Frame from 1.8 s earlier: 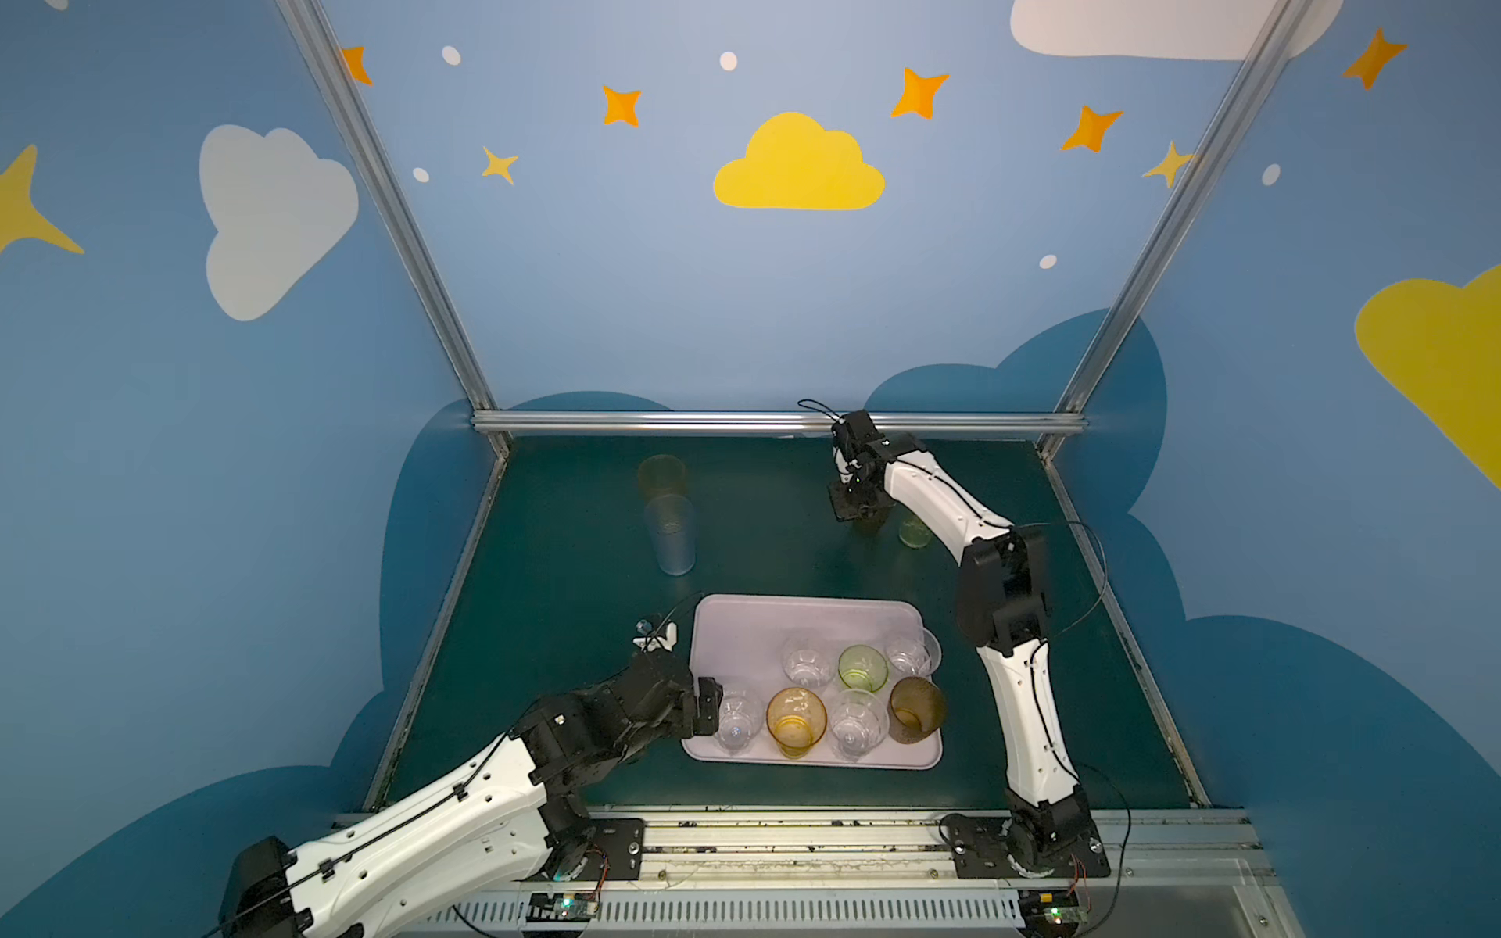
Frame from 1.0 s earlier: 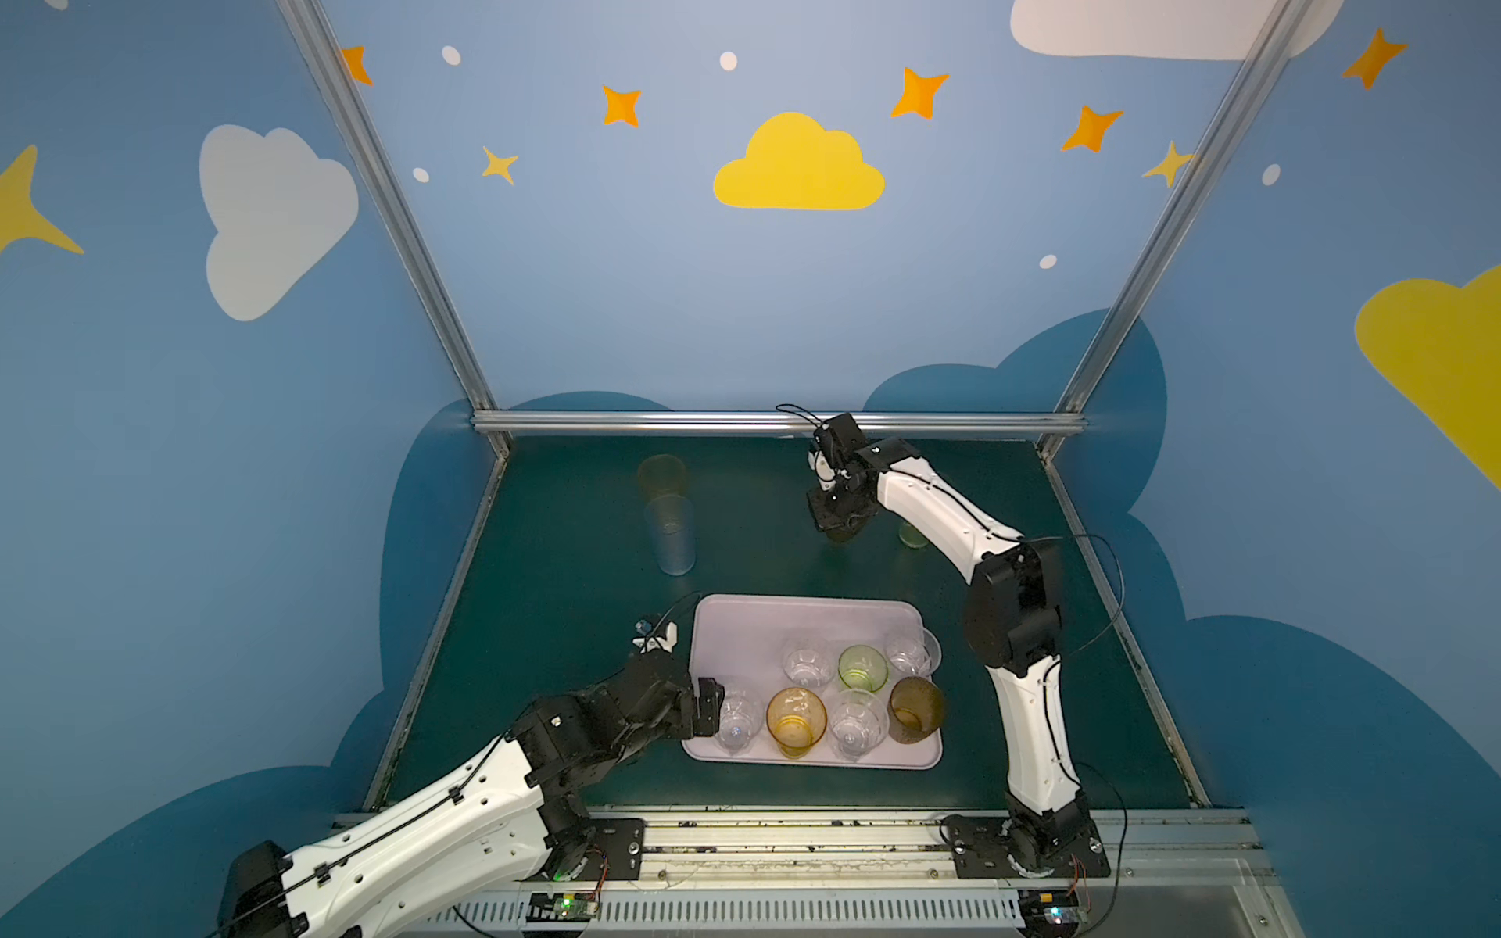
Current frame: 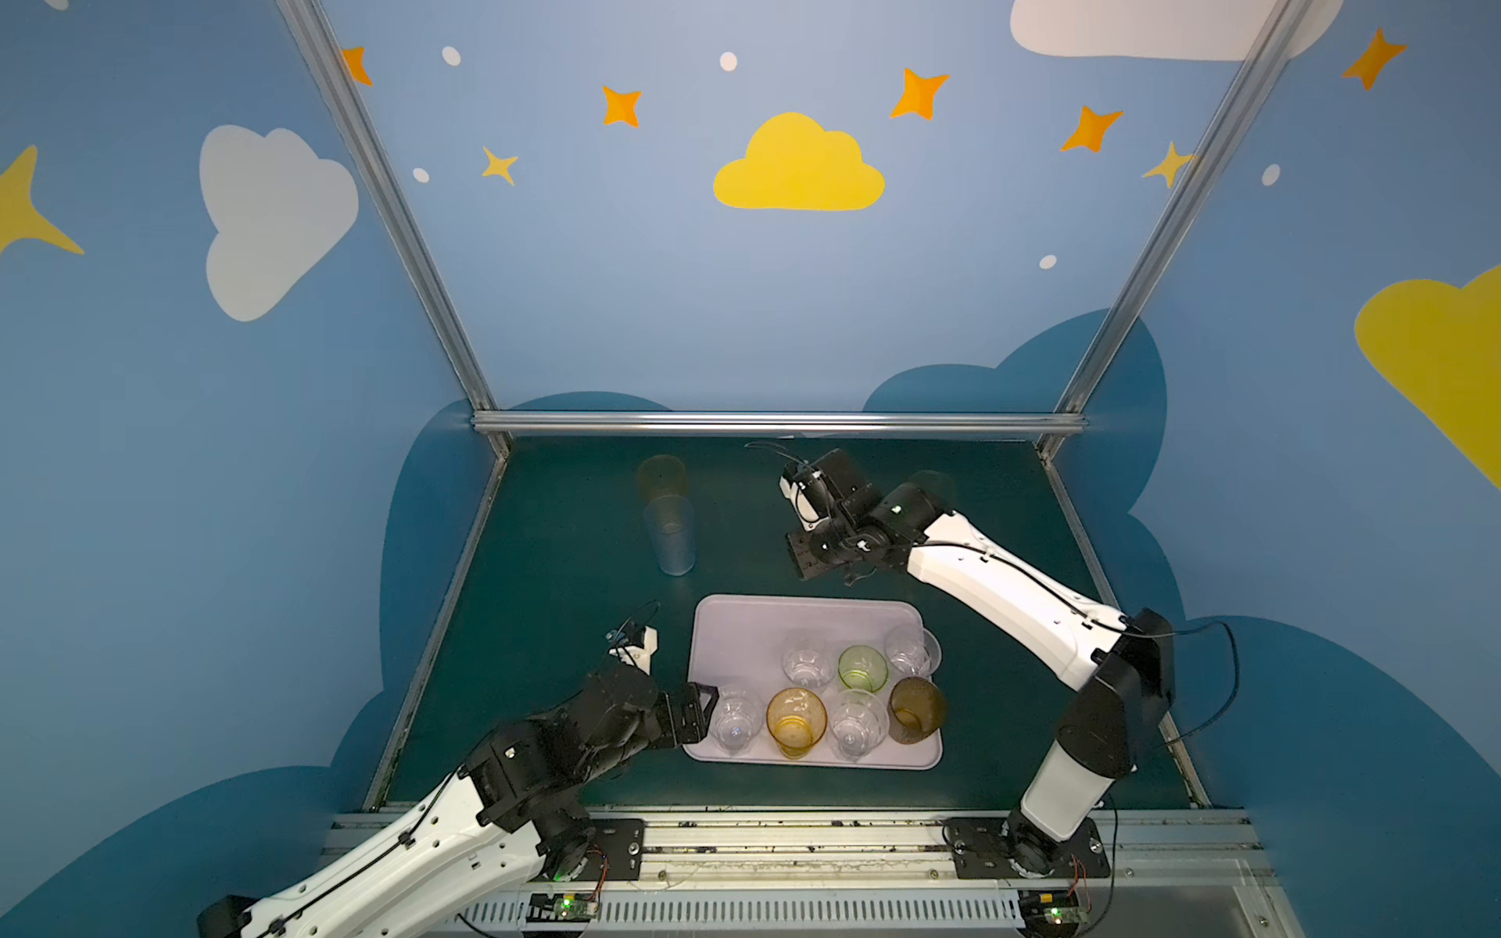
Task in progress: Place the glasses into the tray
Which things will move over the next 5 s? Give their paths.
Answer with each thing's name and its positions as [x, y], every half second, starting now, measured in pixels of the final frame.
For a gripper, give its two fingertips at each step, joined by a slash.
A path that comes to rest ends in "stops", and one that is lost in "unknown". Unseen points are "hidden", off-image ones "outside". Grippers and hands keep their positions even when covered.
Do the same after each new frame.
short brown glass: [814, 558] [795, 577] [770, 592] [747, 609] [740, 624] [745, 634] [750, 647] stops
left gripper: [718, 689]/[706, 736] [709, 694]/[695, 746] [700, 696]/[684, 749] [687, 695]/[672, 750] [676, 696]/[662, 752] [672, 695]/[658, 753] [669, 694]/[657, 753] [668, 692]/[655, 751] [666, 692]/[654, 750] [658, 685]/[648, 746] [648, 676]/[640, 741]
right gripper: [797, 572]/[811, 567] [780, 594]/[794, 590] [750, 612]/[765, 607] [725, 632]/[739, 627] [714, 646]/[728, 641] [714, 654]/[728, 649] [715, 665]/[729, 659] [712, 674]/[729, 667] [707, 675]/[733, 668] [715, 651]/[736, 660] [725, 620]/[737, 650]

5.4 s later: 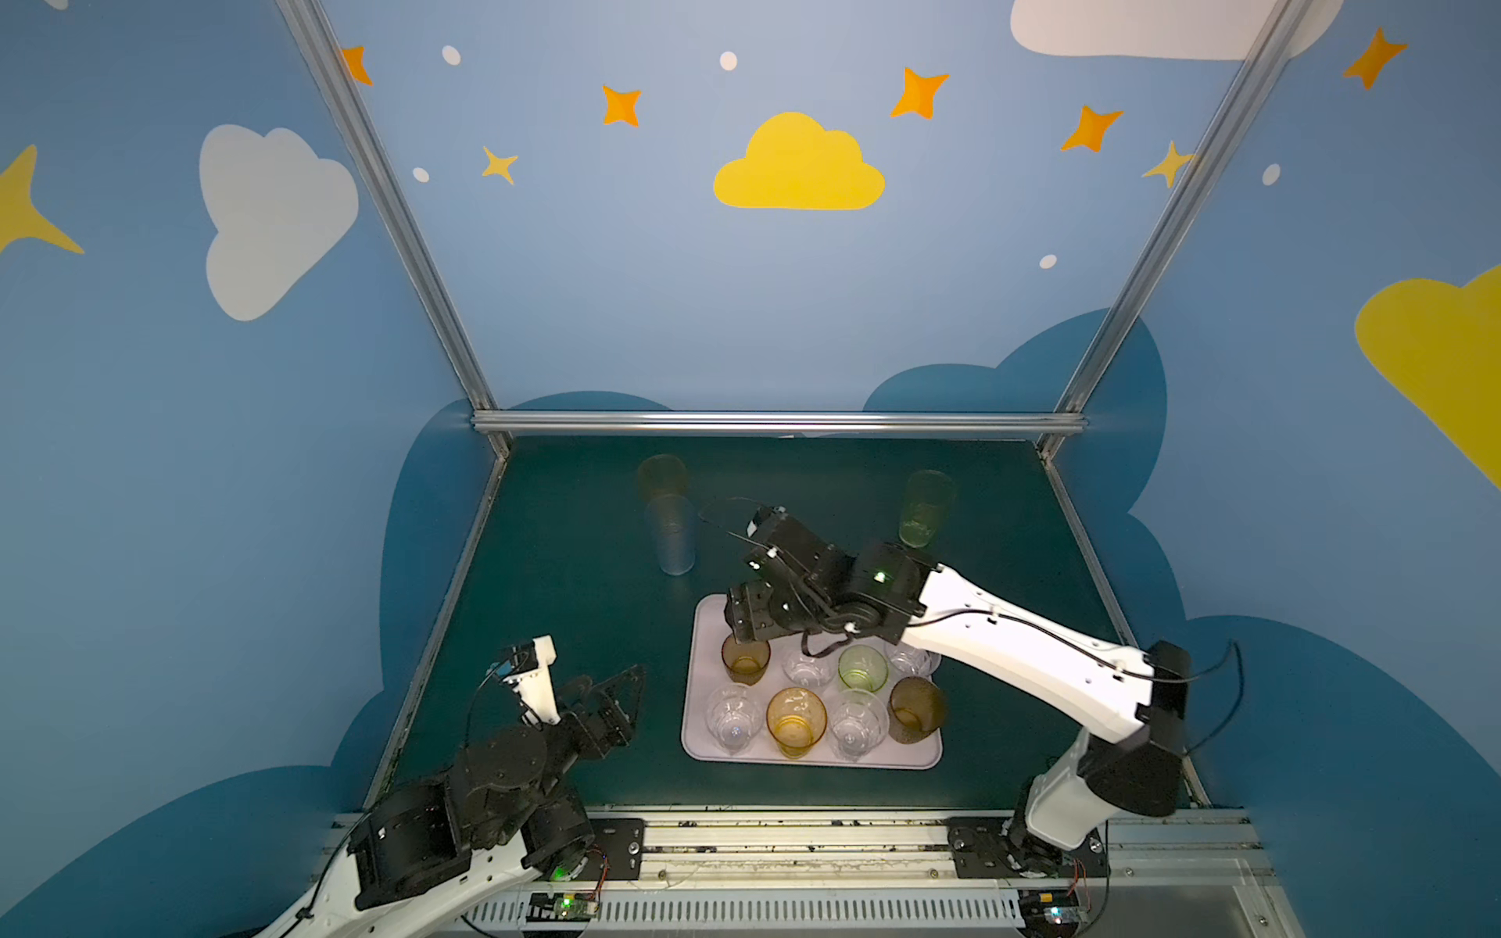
tall blue glass: [671, 535] [671, 535] [671, 535] [671, 535] [671, 535] [671, 535] [675, 532] [686, 535] [707, 555] [727, 578] [728, 587]
left gripper: [640, 668]/[633, 736] [650, 621]/[657, 685] [648, 548]/[666, 592] [638, 507]/[656, 544] [649, 509]/[661, 536] [656, 507]/[665, 527] [660, 511]/[666, 524] [664, 524]/[669, 537] [679, 546]/[682, 561] [701, 567]/[704, 581] [709, 576]/[711, 589]
right gripper: [734, 596]/[739, 643] [795, 621]/[823, 661] [814, 607]/[844, 646] [819, 604]/[849, 640] [822, 604]/[850, 638] [824, 603]/[851, 635] [826, 602]/[852, 635] [828, 599]/[856, 629] [842, 597]/[866, 626] [857, 609]/[879, 640] [866, 617]/[890, 648]

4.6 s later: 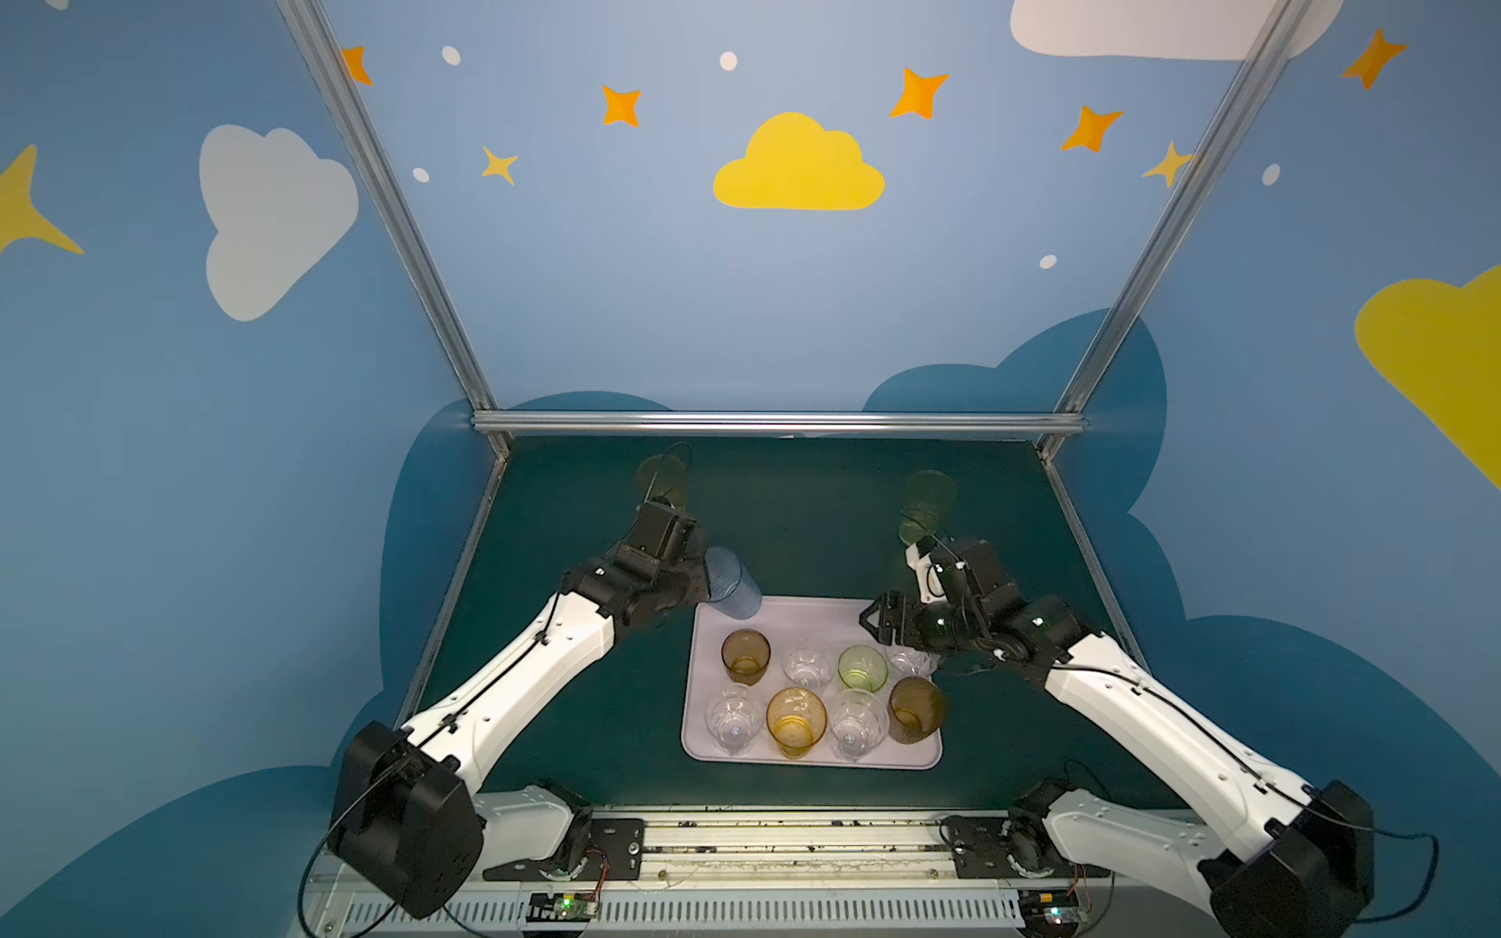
left gripper: [706, 570]/[708, 584] [710, 577]/[712, 590] [713, 584]/[715, 597] [717, 589]/[718, 601] [723, 583]/[722, 597] [731, 572]/[727, 593] [726, 566]/[723, 597] [712, 564]/[712, 604] [704, 566]/[706, 610] stops
right gripper: [858, 614]/[882, 645] [868, 618]/[893, 649] [878, 622]/[903, 654] [884, 624]/[910, 657] [884, 624]/[910, 657] [886, 622]/[910, 655] [895, 606]/[917, 636] [909, 580]/[929, 607] [923, 542]/[942, 564] [948, 505]/[964, 527] [957, 484]/[971, 507]

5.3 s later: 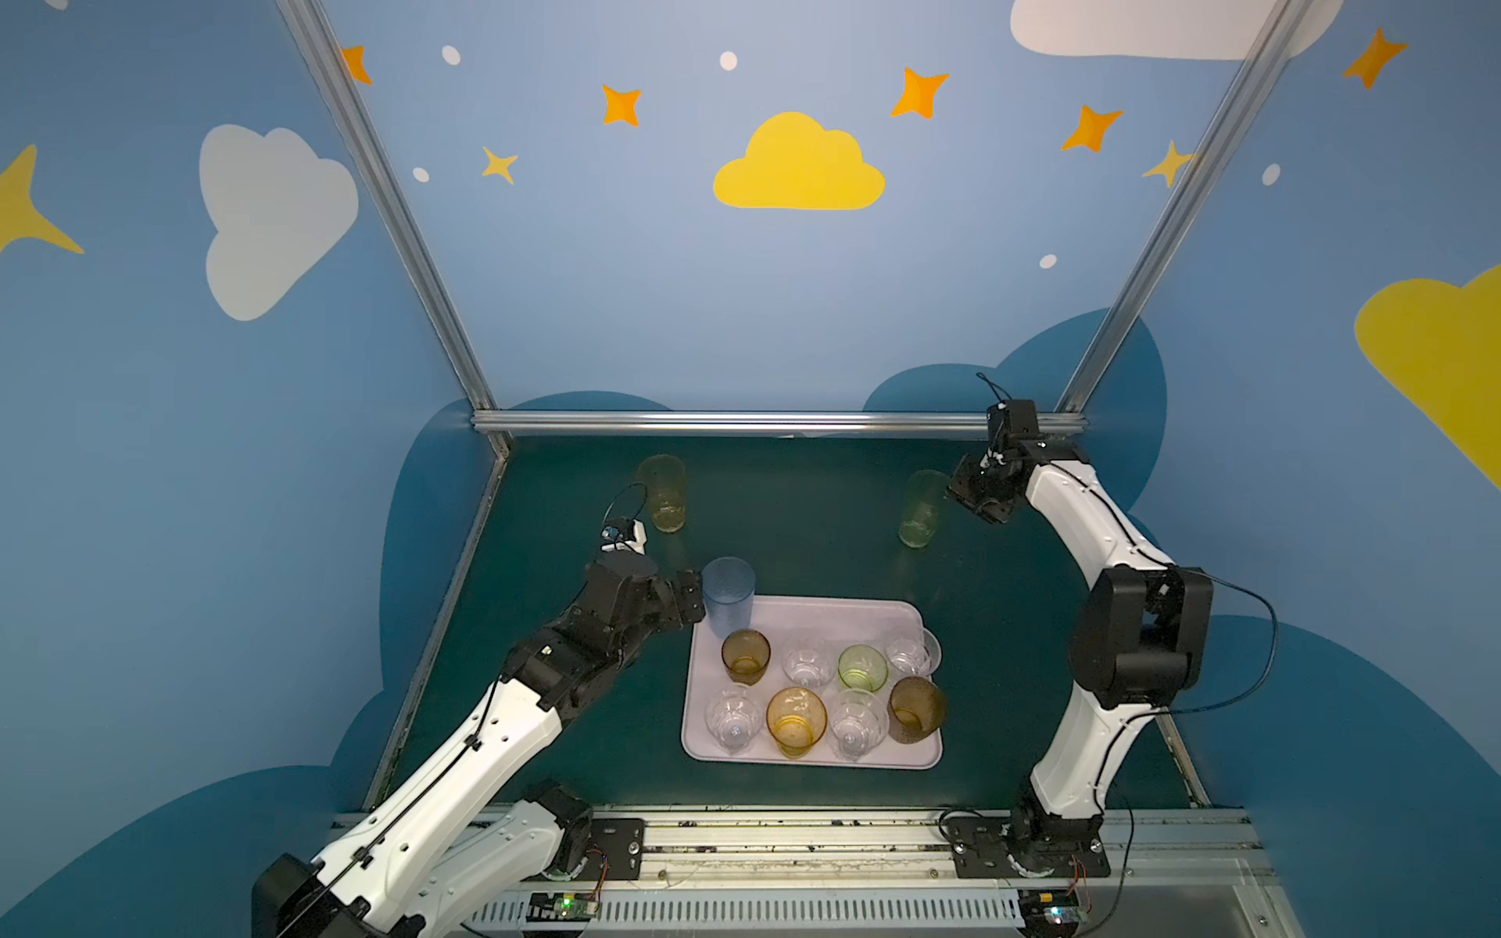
tall green glass: [924, 509] [924, 509] [919, 508] [908, 524] [884, 537] [847, 573] [804, 599] [795, 610] stops
left gripper: [701, 575]/[704, 619] [704, 575]/[706, 619] [701, 575]/[704, 619] [705, 575]/[706, 622] [708, 576]/[708, 625] [707, 582]/[707, 629] [704, 584]/[704, 631] [703, 584]/[706, 630] [697, 573]/[701, 619] [671, 500]/[683, 536] [638, 458]/[650, 490]
right gripper: [947, 483]/[959, 504] [943, 483]/[950, 499] [941, 489]/[947, 501] [939, 508]/[943, 521] [924, 531]/[926, 545] [882, 559]/[886, 573] [824, 575]/[829, 589] [809, 578]/[816, 596] [806, 561]/[813, 601] [819, 575]/[830, 611] [813, 593]/[835, 626]

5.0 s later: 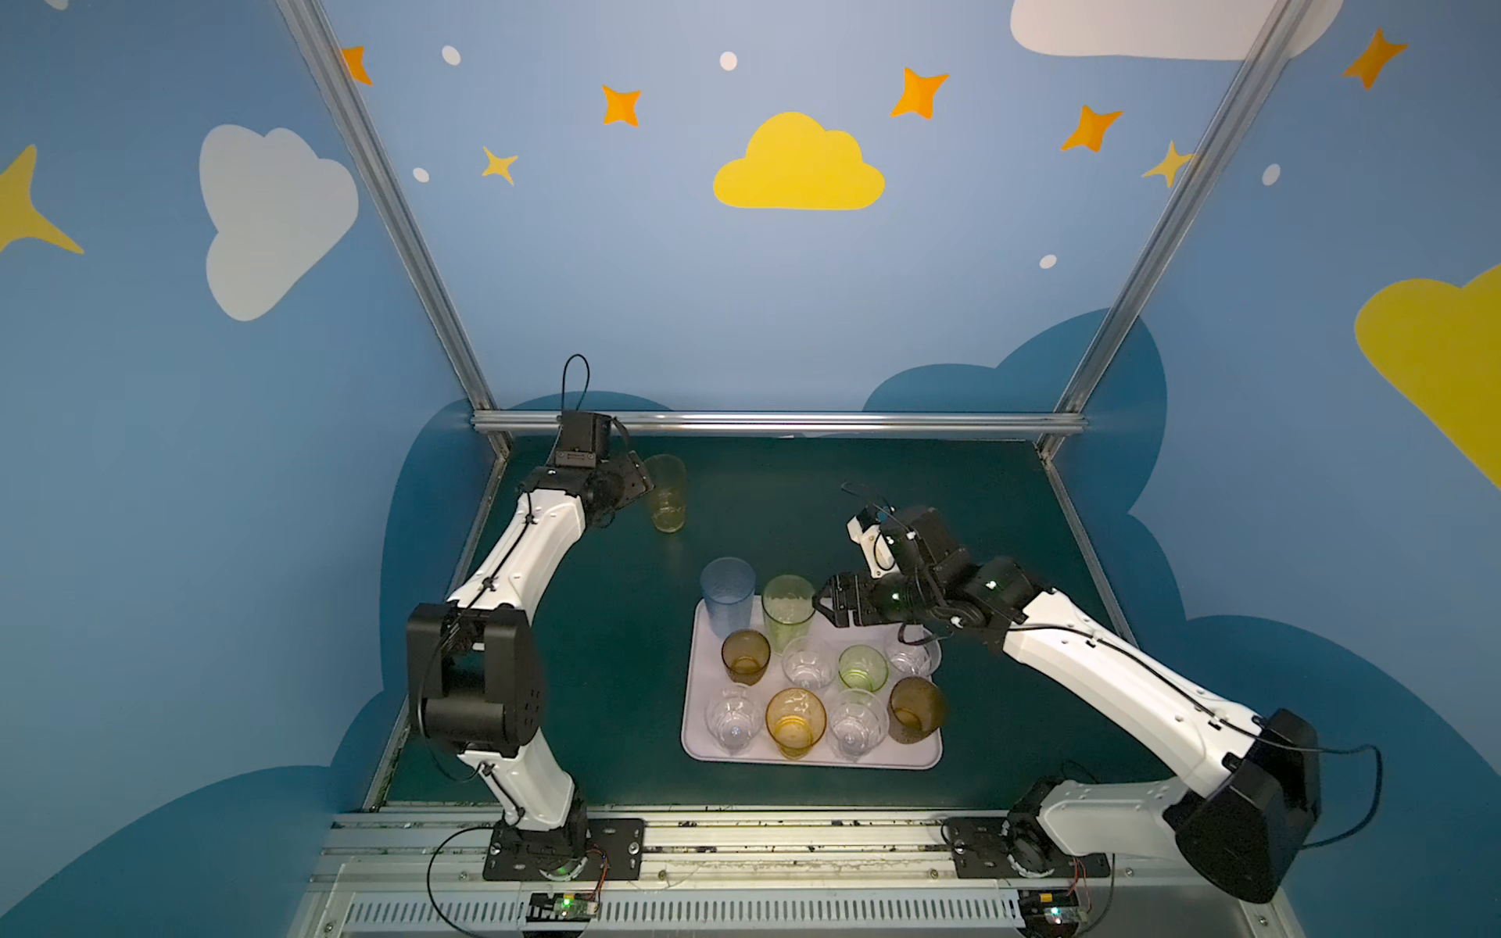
tall amber glass: [664, 492] [664, 492] [665, 498] [674, 501] [705, 499] [771, 510] [835, 539] [846, 566] [844, 585] [851, 595] [849, 607]
left gripper: [638, 457]/[650, 490] [645, 467]/[650, 485] [648, 475]/[650, 489] [652, 483]/[655, 497] [677, 487]/[679, 501] [741, 499]/[741, 515] [818, 521]/[816, 538] [836, 549]/[832, 563] [842, 564]/[835, 578] [853, 571]/[846, 585] [860, 580]/[848, 596]
right gripper: [814, 593]/[835, 626] [807, 591]/[828, 621] [813, 588]/[834, 618] [824, 584]/[842, 612] [842, 580]/[862, 614] [844, 568]/[870, 609] [883, 585]/[909, 631] [915, 613]/[941, 655] [932, 619]/[952, 659] stops

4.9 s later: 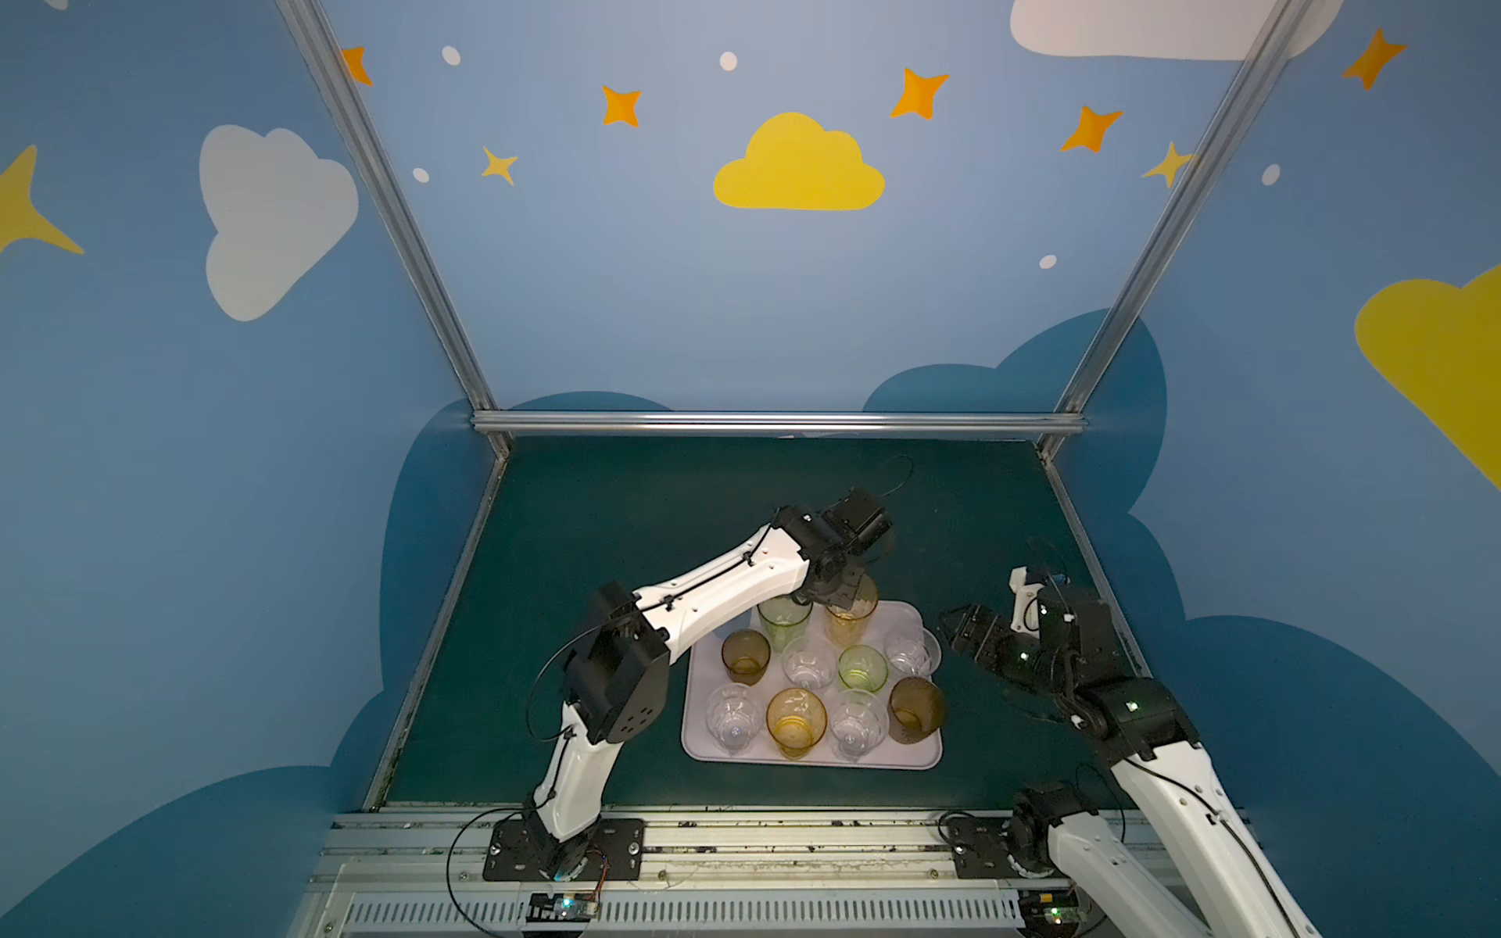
left gripper: [858, 582]/[849, 596] [865, 575]/[847, 598] [793, 568]/[784, 594] [711, 560]/[712, 590] [632, 554]/[643, 587] [610, 563]/[622, 596] [619, 567]/[629, 600] stops
right gripper: [941, 614]/[954, 652] [932, 608]/[950, 644] [947, 597]/[958, 632] [966, 585]/[967, 619] [985, 574]/[977, 607] [1016, 570]/[997, 603] [1030, 582]/[1013, 607] [1013, 591]/[997, 614] [977, 566]/[965, 594] [957, 572]/[952, 603] [957, 572]/[954, 605]

